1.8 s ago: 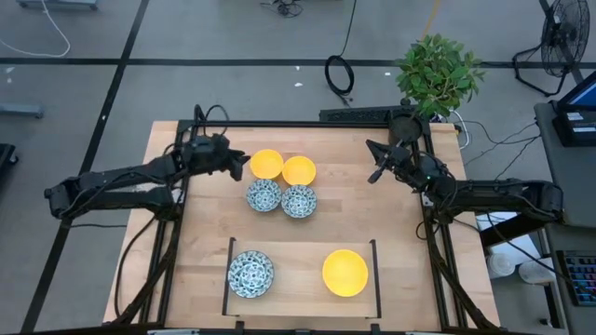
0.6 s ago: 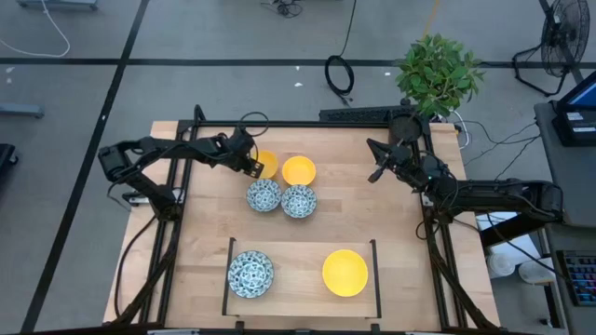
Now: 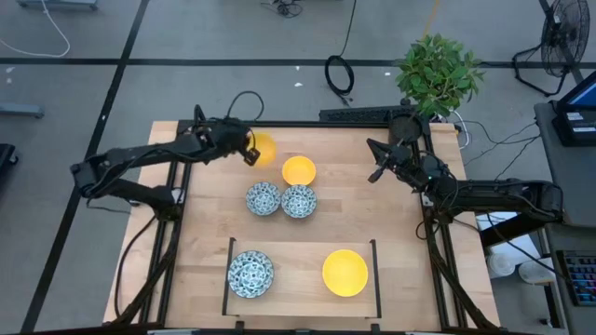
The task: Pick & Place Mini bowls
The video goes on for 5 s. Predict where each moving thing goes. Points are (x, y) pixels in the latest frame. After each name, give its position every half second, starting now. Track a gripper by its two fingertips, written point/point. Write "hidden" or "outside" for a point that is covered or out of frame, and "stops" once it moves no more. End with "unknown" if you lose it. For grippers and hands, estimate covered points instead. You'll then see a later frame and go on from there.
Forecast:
yellow mini bowl: (260, 149) (272, 119) (287, 113) (297, 103) (308, 111) (310, 112) (311, 116) (308, 114) (309, 114) stops
robot's left gripper: (251, 136)/(251, 136) (260, 104)/(260, 104) (276, 101)/(276, 101) (284, 91)/(284, 91) (295, 99)/(296, 99) (297, 100)/(297, 100) (301, 105)/(301, 105) (297, 103)/(297, 104) (297, 103)/(297, 104) (296, 105)/(296, 106) (294, 110)/(298, 115)
robot's right gripper: (368, 139)/(368, 139) (355, 142)/(355, 142) (324, 139)/(324, 138) (325, 134)/(329, 129) (326, 131)/(333, 123) (322, 127)/(332, 114) (320, 124)/(329, 112) (316, 121)/(326, 110) (319, 119)/(325, 111) (323, 114)/(323, 113) (322, 116)/(322, 116)

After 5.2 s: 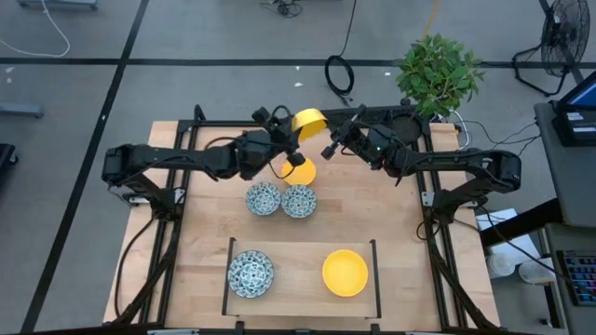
yellow mini bowl: (309, 124) (308, 131) (308, 132) (307, 134) (307, 134) (307, 134) (307, 135) (304, 148) (305, 185) (327, 252) (348, 294)
robot's left gripper: (294, 113)/(302, 122) (289, 133)/(292, 148) (285, 141)/(286, 156) (280, 154)/(278, 169) (271, 151)/(269, 166) (241, 143)/(244, 157) (217, 147)/(221, 159) stops
robot's right gripper: (321, 117)/(321, 117) (321, 118)/(321, 118) (320, 120)/(320, 120) (320, 121)/(320, 121) (320, 121)/(320, 121) (320, 121)/(320, 121) (320, 122)/(320, 122) (316, 130)/(316, 130) (315, 164)/(315, 164) (325, 229)/(325, 229) (347, 278)/(347, 278)

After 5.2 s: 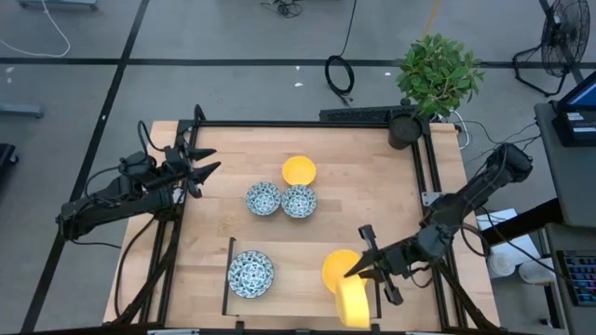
yellow mini bowl: (353, 301) (359, 279) (356, 268) (340, 260) (324, 253) (336, 258) (349, 266) (351, 271) (348, 273) stops
robot's right gripper: (346, 278)/(346, 278) (354, 254)/(354, 254) (353, 244)/(353, 244) (326, 226)/(326, 226) (316, 230)/(316, 230) (341, 236)/(341, 236) (350, 247)/(350, 247) (351, 252)/(351, 252) (348, 254)/(348, 254) (348, 256)/(348, 256) (348, 259)/(348, 252)

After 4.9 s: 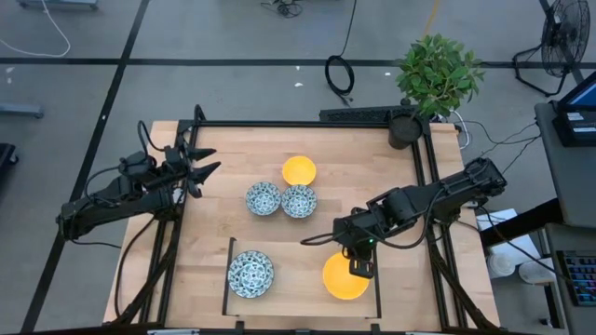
robot's left gripper: (217, 150)/(221, 162) (217, 150)/(221, 162) (217, 150)/(221, 162) (217, 150)/(221, 162) (217, 150)/(221, 162) (217, 150)/(221, 162) (217, 150)/(221, 162) (217, 150)/(221, 162) (216, 148)/(220, 161) (208, 141)/(213, 154) (205, 120)/(213, 127)
robot's right gripper: (348, 259)/(348, 253) (336, 260)/(336, 251) (337, 264)/(337, 263) (337, 267)/(337, 267) (339, 263)/(339, 263) (347, 257)/(347, 257) (350, 240)/(350, 240) (343, 204)/(343, 204) (347, 178)/(347, 178) (342, 169)/(342, 169) (346, 155)/(346, 155)

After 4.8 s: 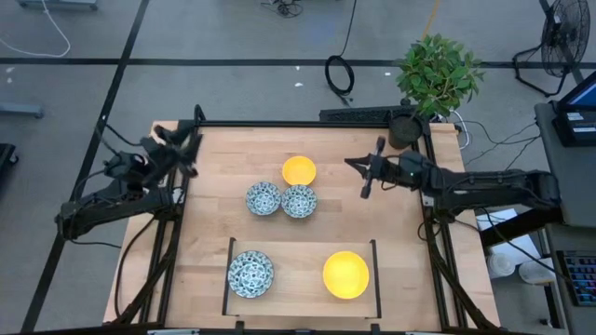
yellow mini bowl: (299, 171) (299, 171) (299, 171) (299, 171) (299, 171) (298, 172) (294, 173) (291, 154) (290, 136) (290, 129) (290, 126)
robot's left gripper: (197, 124)/(204, 135) (242, 122)/(250, 128) (273, 135)/(280, 142) (281, 159)/(288, 166) (281, 165)/(287, 173) (281, 165)/(286, 170) (284, 167)/(284, 167) (284, 140)/(284, 140) (276, 116)/(276, 116) (280, 115)/(280, 115) (281, 115)/(281, 115)

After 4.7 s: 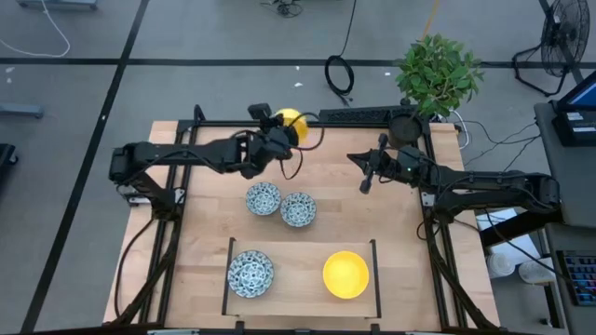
yellow mini bowl: (290, 127) (290, 126) (290, 126) (291, 126) (292, 127) (295, 129) (298, 134) (299, 140) (296, 147) (290, 181) (273, 227)
robot's left gripper: (282, 112)/(282, 112) (276, 114)/(276, 114) (278, 114)/(278, 114) (278, 115)/(279, 115) (281, 119)/(281, 119) (280, 119)/(280, 120) (287, 131)/(291, 138) (280, 142)/(284, 149) (242, 149)/(244, 158) (213, 152)/(214, 160) (212, 150)/(214, 158)
robot's right gripper: (347, 155)/(347, 155) (347, 155)/(347, 155) (331, 156)/(331, 155) (303, 149)/(310, 137) (302, 131)/(313, 119) (307, 125)/(311, 121) (309, 123)/(309, 123) (309, 126)/(309, 125) (306, 133)/(306, 133) (297, 160)/(297, 160) (277, 201)/(277, 201)

